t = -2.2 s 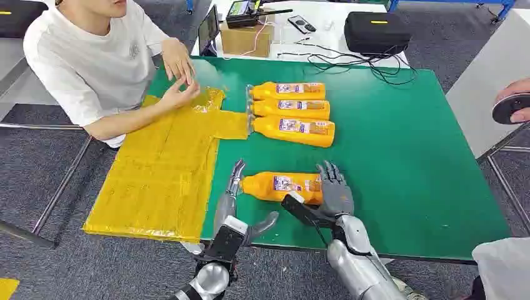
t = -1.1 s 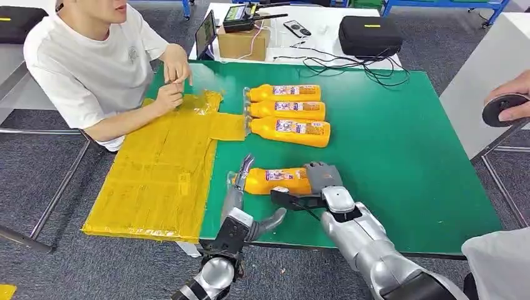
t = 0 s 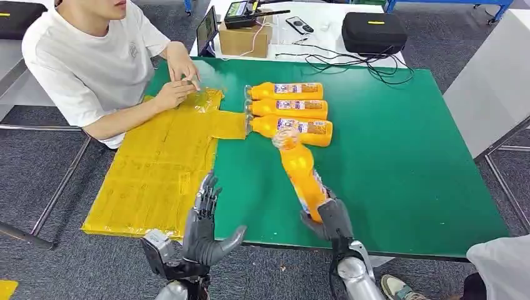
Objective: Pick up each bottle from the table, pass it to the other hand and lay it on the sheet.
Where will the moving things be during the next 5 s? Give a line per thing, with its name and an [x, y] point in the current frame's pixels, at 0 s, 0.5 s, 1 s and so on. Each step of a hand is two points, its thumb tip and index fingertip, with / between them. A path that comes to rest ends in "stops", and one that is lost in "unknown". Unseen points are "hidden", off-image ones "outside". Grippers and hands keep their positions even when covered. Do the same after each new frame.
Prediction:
orange detergent bottle: [303, 176] [255, 203] [240, 208] [225, 213] [222, 208] [221, 201] [221, 193] [201, 184] [184, 180] [184, 173] [185, 174]
orange detergent bottle: [291, 130] [291, 130] [291, 130] [291, 130] [291, 130] [291, 130] [291, 130] [291, 130] [291, 130] [301, 152] [296, 199]
round black and white device: hidden hidden hidden hidden hidden hidden hidden [489, 155] [449, 166] [472, 162] hidden
left robot hand: [244, 227]/[213, 172] [261, 245]/[233, 195] [255, 239]/[230, 190] [249, 233]/[228, 186] [244, 229]/[221, 189] [239, 225]/[212, 194] [243, 211]/[201, 188] [213, 202]/[190, 167] [199, 197]/[189, 162] [190, 191]/[188, 150] [194, 191]/[188, 146]
right robot hand: [302, 215]/[324, 188] [260, 241]/[273, 206] [250, 244]/[260, 207] [240, 247]/[247, 209] [235, 249]/[242, 203] [231, 250]/[239, 195] [238, 240]/[246, 196] [311, 222]/[318, 184] [314, 219]/[317, 178] stops
human hand (person in white T-shirt) on the left: [187, 81]/[195, 87] [187, 81]/[195, 87] [182, 79]/[189, 84] [177, 77]/[183, 82] [177, 77]/[183, 82] [177, 78]/[183, 82] [171, 75]/[176, 80] [179, 75]/[185, 80] [253, 107]/[264, 106] [270, 149]/[291, 144] [263, 191]/[283, 190]
human hand (person in white T-shirt) on the right: [172, 80]/[182, 81] [172, 80]/[182, 81] [170, 79]/[179, 80] [167, 79]/[176, 80] [166, 78]/[176, 80] [166, 78]/[176, 80] [158, 75]/[167, 75] [168, 73]/[176, 75] [141, 84]/[152, 88] [137, 114]/[142, 119] [139, 115]/[144, 119]
bystander's hand with red bead bracelet: outside outside outside outside outside outside outside [484, 156]/[455, 152] [450, 162]/[423, 162] [485, 149]/[447, 161] outside

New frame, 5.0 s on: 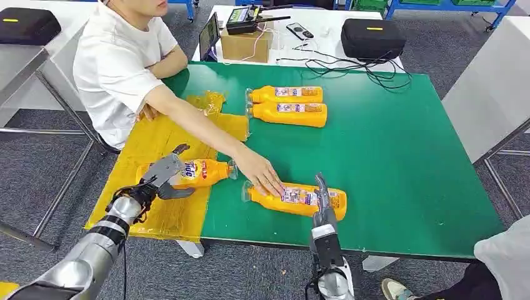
orange detergent bottle: [296, 199] [296, 198] [296, 198] [295, 193] [293, 188] [293, 183] [294, 179] [293, 178] [290, 181] [271, 194] [231, 218]
left robot hand: [194, 191]/[188, 146] [207, 202]/[198, 155] [218, 195]/[202, 138] [222, 203]/[207, 141] [226, 211]/[211, 144] [227, 212]/[214, 144] [227, 209]/[216, 142] [232, 216]/[219, 154] [241, 230]/[223, 174] [252, 244]/[227, 196] [259, 248]/[238, 196]
right robot hand: [315, 218]/[320, 175] [316, 220]/[325, 181] [277, 234]/[311, 177] [285, 222]/[314, 173] [293, 210]/[316, 168] [298, 201]/[317, 166] [302, 196]/[317, 166] [301, 201]/[317, 170] [298, 212]/[316, 177] [283, 233]/[298, 190] [254, 260]/[255, 207]
human hand (person in white T-shirt) on the left: [263, 191]/[283, 190] [207, 80]/[213, 87] [205, 85]/[210, 91] [204, 86]/[209, 92] [204, 87]/[209, 93] [205, 88]/[210, 93] [206, 88]/[212, 93] [206, 88]/[212, 93] [205, 86]/[210, 91] [208, 83]/[213, 88] [244, 101]/[259, 94]
human hand (person in white T-shirt) on the right: [139, 115]/[144, 119] [131, 68]/[134, 75] [137, 14]/[134, 2] [138, 12]/[138, 1] [140, 11]/[142, 0] [144, 10]/[146, 0] [148, 10]/[150, 0] [149, 10]/[150, 0] [148, 10]/[147, 1] [149, 9]/[145, 1] [149, 9]/[149, 10]

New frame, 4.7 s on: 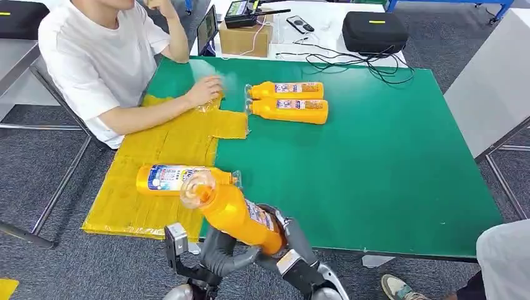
orange detergent bottle: [187, 180] [187, 180] [187, 180] [187, 180] [187, 180] [188, 178] [188, 177] [176, 133] [171, 110] stops
orange detergent bottle: [238, 216] [227, 219] [224, 214] [224, 211] [225, 209] [215, 205] [203, 195] [182, 196] [171, 197] [187, 200] [201, 181]
orange detergent bottle: [287, 110] [295, 117] [306, 187] [306, 189] [306, 191] [306, 191] [306, 191] [306, 191] [306, 191] [306, 191] [309, 186]
round black and white device: hidden hidden hidden hidden hidden hidden hidden hidden hidden [475, 189] [478, 164]
left robot hand: [258, 249]/[229, 207] [259, 247]/[243, 189] [246, 241]/[225, 199] [239, 239]/[215, 199] [233, 236]/[205, 200] [216, 228]/[201, 188] [199, 217]/[194, 175] [179, 216]/[172, 177] [169, 216]/[163, 179] [190, 217]/[187, 179] [201, 197]/[204, 164]
right robot hand: [258, 257]/[263, 206] [251, 262]/[249, 208] [236, 264]/[239, 200] [251, 264]/[251, 197] [266, 264]/[263, 195] [272, 260]/[268, 191] [277, 254]/[274, 186] [295, 250]/[294, 187] [306, 248]/[307, 189] [303, 242]/[306, 186] [304, 238]/[305, 181]
human hand (person in white T-shirt) on the left: [216, 80]/[223, 82] [263, 115]/[282, 103] [267, 187]/[287, 177] [215, 124]/[229, 122] [164, 61]/[171, 68] [167, 58]/[174, 66] [168, 56]/[175, 65] [146, 86]/[149, 96] [130, 93]/[125, 110] [106, 110]/[111, 129] [121, 115]/[119, 133]
human hand (person in white T-shirt) on the right: [151, 7]/[147, 1] [147, 10]/[151, 17] [159, 9]/[163, 15] [152, 8]/[156, 14] [144, 7]/[149, 12] [142, 7]/[147, 11] [142, 6]/[147, 10] [153, 63]/[159, 71] [153, 97]/[156, 109] [154, 94]/[157, 106] [158, 96]/[161, 108]
bystander's hand with red bead bracelet: outside outside outside outside outside outside outside outside outside [455, 162]/[428, 173] [490, 146]/[447, 161]

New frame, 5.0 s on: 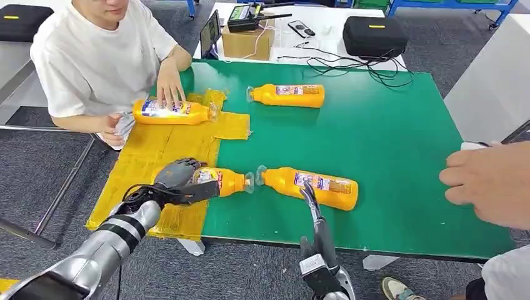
orange detergent bottle: [201, 181] [201, 181] [200, 181] [171, 150] [163, 135] [161, 129] stops
orange detergent bottle: [309, 186] [308, 189] [308, 189] [308, 189] [308, 189] [308, 189] [308, 187] [306, 181] [305, 176] [299, 171] [295, 170]
round black and white device: [478, 164] hidden hidden hidden hidden [525, 67] [521, 72] [520, 79] [519, 87] hidden hidden
left robot hand: [201, 197]/[204, 164] [200, 196]/[206, 154] [202, 196]/[204, 148] [199, 202]/[190, 136] [206, 206]/[188, 138] [215, 208]/[190, 141] [219, 205]/[196, 140] [225, 201]/[205, 137] [232, 197]/[213, 135] [226, 199]/[204, 145] [231, 219]/[207, 168]
right robot hand: [304, 238]/[305, 181] [303, 238]/[305, 184] [306, 242]/[310, 189] [310, 263]/[314, 196] [312, 241]/[323, 184] [314, 220]/[329, 174] [315, 215]/[329, 171] [317, 205]/[330, 168] [319, 196]/[330, 166] [310, 200]/[325, 171] [299, 209]/[321, 179]
human hand (person in white T-shirt) on the left: [121, 115]/[119, 133] [135, 142]/[129, 166] [154, 153]/[146, 170] [135, 131]/[133, 145] [143, 95]/[149, 107] [166, 73]/[175, 82] [188, 74]/[195, 82] [192, 78]/[199, 87] [196, 83]/[203, 92] stops
human hand (person in white T-shirt) on the right: [158, 96]/[161, 108] [158, 97]/[161, 108] [156, 95]/[159, 107] [148, 94]/[154, 105] [143, 74]/[140, 74] [141, 39]/[135, 30] [141, 9]/[143, 0] [145, 11]/[147, 1] stops
bystander's hand with red bead bracelet: [490, 146]/[447, 161] outside outside outside outside [527, 74]/[511, 57] [522, 80]/[505, 67] [520, 87]/[504, 74] [519, 93]/[503, 81] outside outside

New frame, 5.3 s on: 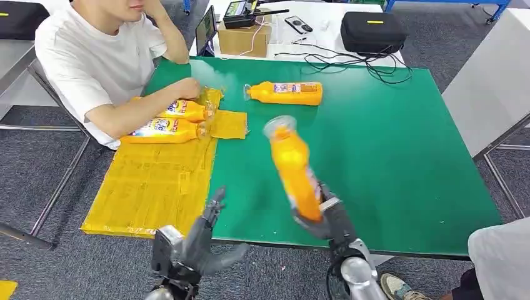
orange detergent bottle: [296, 172] [251, 191] [226, 215] [216, 214] [218, 215] [220, 217] [199, 189] [184, 184] [163, 176] [165, 174] [163, 169]
orange detergent bottle: [284, 93] [284, 93] [284, 93] [284, 93] [284, 93] [284, 93] [284, 93] [291, 99] [293, 177] [292, 196] [292, 196]
round black and white device: hidden hidden hidden hidden hidden hidden [457, 162] [417, 173] [436, 156] [441, 131] hidden
left robot hand: [247, 246]/[224, 189] [257, 254]/[234, 194] [252, 241]/[229, 181] [242, 235]/[232, 187] [243, 237]/[232, 193] [244, 239]/[232, 199] [210, 211]/[187, 174] [189, 204]/[178, 167] [175, 193]/[174, 158] [174, 195]/[181, 155] [187, 196]/[188, 148]
right robot hand: [294, 215]/[320, 184] [252, 234]/[274, 197] [234, 260]/[251, 216] [228, 264]/[246, 216] [237, 256]/[243, 210] [246, 249]/[240, 203] [284, 232]/[277, 187] [296, 227]/[289, 185] [295, 221]/[284, 180] [294, 220]/[285, 180] [297, 226]/[290, 186]
human hand (person in white T-shirt) on the left: [195, 80]/[200, 89] [195, 80]/[200, 89] [195, 80]/[200, 89] [195, 80]/[200, 89] [199, 69]/[205, 77] [204, 58]/[210, 65] [269, 89]/[285, 83] [277, 99]/[295, 93] [271, 173]/[293, 164] [259, 131]/[277, 129] [213, 127]/[225, 132]
human hand (person in white T-shirt) on the right: [145, 11]/[147, 1] [146, 11]/[148, 1] [146, 11]/[148, 1] [143, 10]/[146, 1] [143, 7]/[146, 0] [143, 4]/[147, 0] [148, 4]/[152, 0] [153, 6]/[157, 0] [164, 10]/[165, 0] [161, 13]/[164, 1] [150, 12]/[152, 1]
bystander's hand with red bead bracelet: outside outside outside outside outside [528, 167]/[513, 178] [454, 153]/[418, 158] [400, 144]/[373, 156] [416, 132]/[392, 148] [435, 114]/[409, 126] outside

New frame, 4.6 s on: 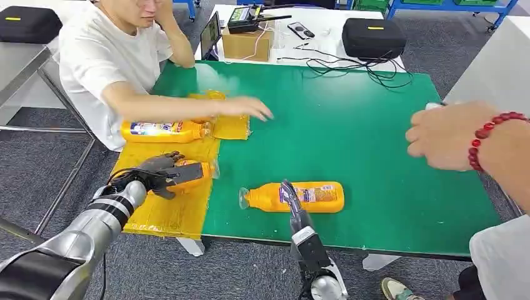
orange detergent bottle: [166, 174] [162, 168] [159, 162] [156, 156] [153, 149] stops
orange detergent bottle: [292, 196] [292, 196] [292, 196] [292, 196] [292, 196] [291, 193] [290, 188] [289, 184] [288, 181] [281, 186] [269, 196]
round black and white device: [441, 126] hidden hidden hidden hidden hidden hidden [525, 86] hidden hidden hidden
left robot hand: [174, 196]/[182, 155] [190, 196]/[189, 146] [206, 196]/[197, 137] [211, 213]/[197, 146] [208, 241]/[193, 166] [217, 241]/[202, 167] [228, 233]/[215, 162] [235, 226]/[222, 159] [235, 225]/[221, 159] [236, 230]/[219, 168] [245, 241]/[223, 184]
right robot hand: [294, 220]/[285, 181] [298, 227]/[291, 188] [302, 234]/[297, 194] [307, 238]/[310, 196] [313, 242]/[326, 194] [308, 229]/[320, 183] [299, 212]/[309, 170] [294, 201]/[304, 165] [299, 202]/[306, 170] [297, 213]/[303, 178] [273, 231]/[296, 192]
human hand (person in white T-shirt) on the left: [256, 117]/[273, 116] [202, 129]/[213, 136] [148, 142]/[153, 156] [124, 122]/[128, 136] [120, 82]/[126, 90] [133, 72]/[139, 79] [150, 69]/[155, 76] [161, 68]/[166, 74] [163, 69]/[169, 77] stops
human hand (person in white T-shirt) on the right: [160, 14]/[163, 2] [147, 12]/[149, 1] [135, 9]/[136, 0] [132, 10]/[133, 0] [137, 12]/[138, 1] [139, 14]/[142, 2] [141, 17]/[145, 3] [143, 24]/[144, 10] [155, 49]/[155, 44] [171, 73]/[176, 80] [168, 73]/[174, 80]
bystander's hand with red bead bracelet: [438, 110]/[412, 120] outside outside outside outside outside outside [528, 94]/[518, 75] outside outside outside

